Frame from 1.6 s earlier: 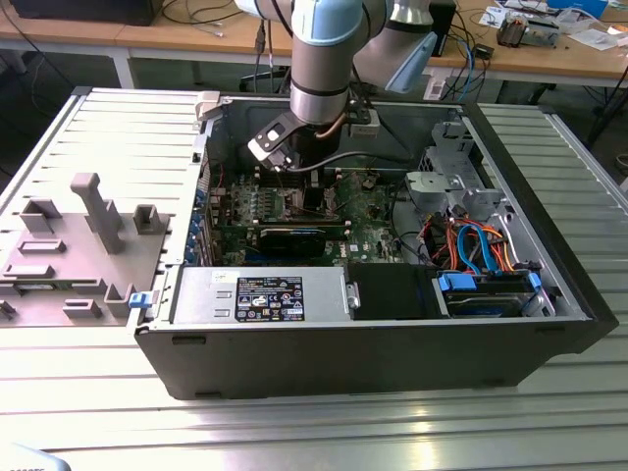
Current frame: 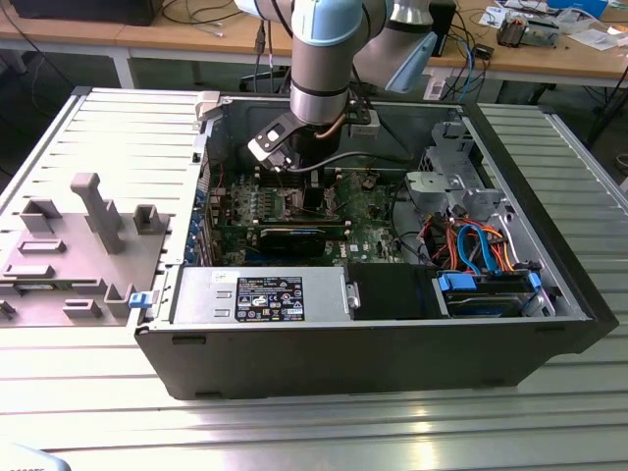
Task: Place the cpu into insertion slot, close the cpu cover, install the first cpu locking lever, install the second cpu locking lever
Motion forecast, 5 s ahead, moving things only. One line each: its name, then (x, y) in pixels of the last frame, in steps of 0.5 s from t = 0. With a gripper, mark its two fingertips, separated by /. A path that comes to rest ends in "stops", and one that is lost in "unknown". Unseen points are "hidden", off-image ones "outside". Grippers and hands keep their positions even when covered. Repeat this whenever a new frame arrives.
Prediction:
gripper: (309, 214)/(308, 195) (309, 215)/(308, 194) (310, 215)/(309, 193) (310, 213)/(309, 192) (311, 209)/(309, 188) (311, 205)/(309, 192) stops

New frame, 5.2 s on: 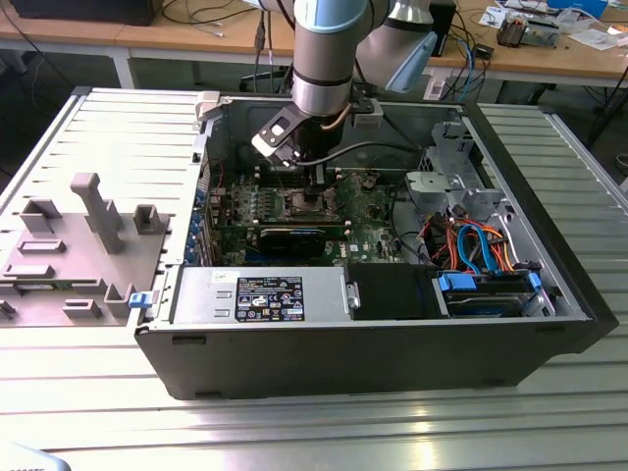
gripper: (310, 200)/(310, 200) (310, 198)/(310, 198) (310, 196)/(310, 196) (311, 192)/(311, 192) (311, 188)/(311, 187) (311, 184)/(311, 184) (312, 182)/(311, 182) (312, 180)/(312, 180) (312, 175)/(312, 174) stops

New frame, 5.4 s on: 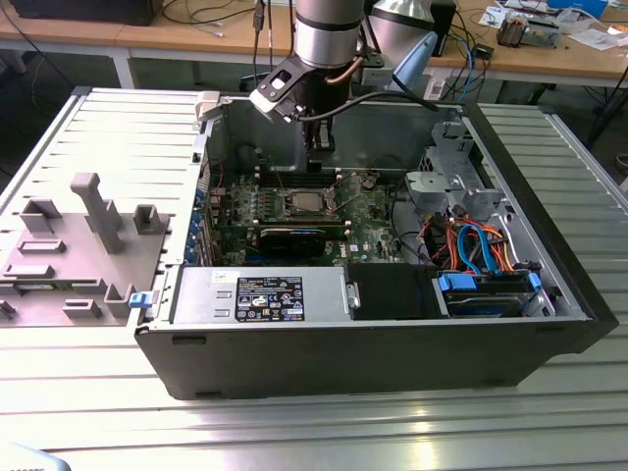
gripper: (313, 172)/(313, 171) (314, 172)/(314, 171) (318, 172)/(318, 171) (323, 172)/(323, 171) (326, 172)/(326, 171) (330, 172)/(330, 172) (333, 172)/(333, 172) (336, 172)/(336, 172) (338, 172)/(338, 172) (344, 172)/(344, 172) (348, 172)/(348, 172)

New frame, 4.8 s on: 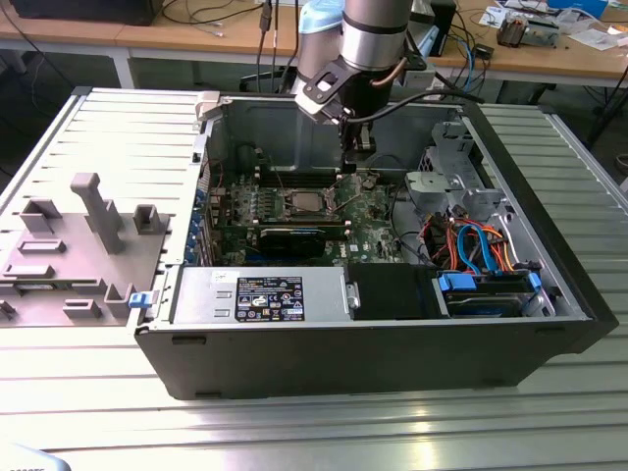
gripper: (347, 172)/(346, 172) (349, 172)/(349, 172) (350, 172)/(350, 172) (352, 172)/(351, 172) (353, 173)/(353, 172) (354, 173)/(354, 173) (355, 173)/(355, 173) (357, 174)/(357, 173) stops

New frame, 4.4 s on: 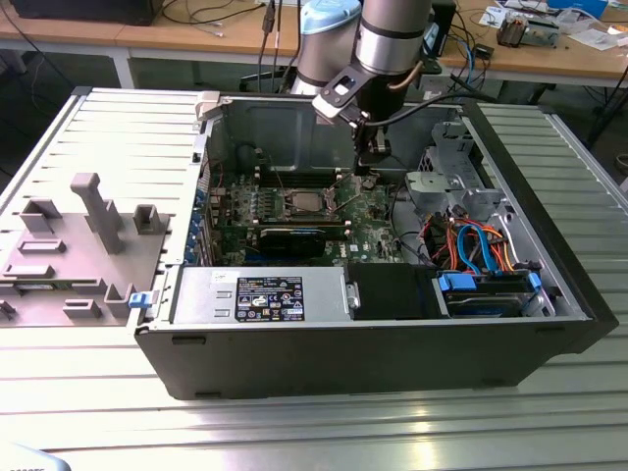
gripper: (360, 174)/(360, 174) (361, 175)/(361, 174) (367, 176)/(367, 176) (369, 176)/(368, 176) (371, 177)/(370, 176) (373, 177)/(373, 177) (375, 177)/(375, 177) (377, 178)/(377, 178) (377, 180)/(377, 180) stops

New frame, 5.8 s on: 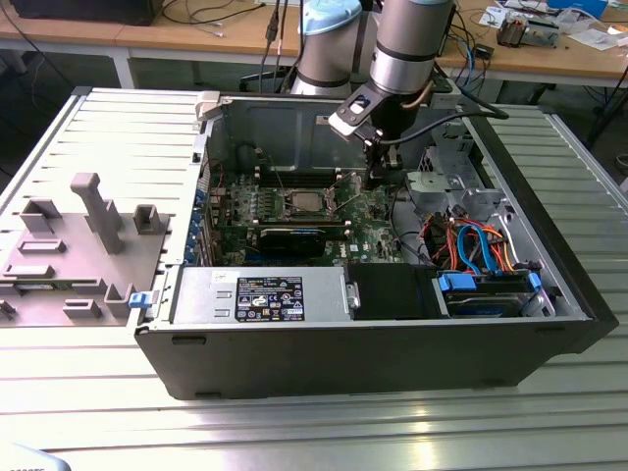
metal cpu cover frame: (343, 192) (343, 192) (341, 190) (340, 190) (338, 189) (336, 189) (333, 188) (331, 188) (328, 188) (323, 192) (317, 195)
gripper: (371, 185)/(371, 185) (367, 186)/(367, 186) (364, 186)/(364, 186) (362, 187)/(362, 186) (358, 187)/(358, 187) (353, 187)/(353, 187) (350, 188)/(350, 187) (347, 188)/(347, 188) (342, 188)/(342, 188) stops

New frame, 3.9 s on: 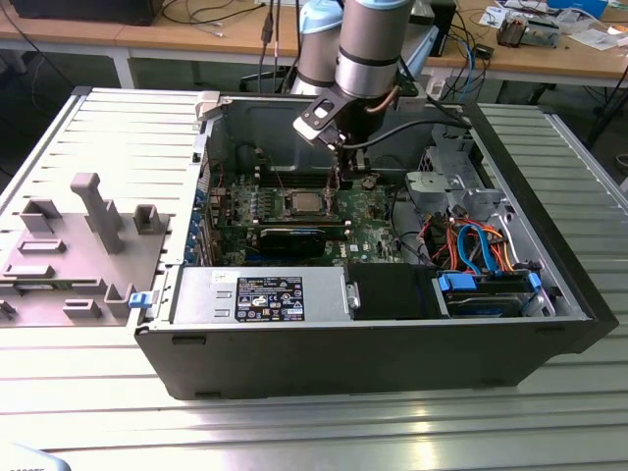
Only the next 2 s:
metal cpu cover frame: (329, 187) (324, 191) (318, 194) (313, 198) (308, 201)

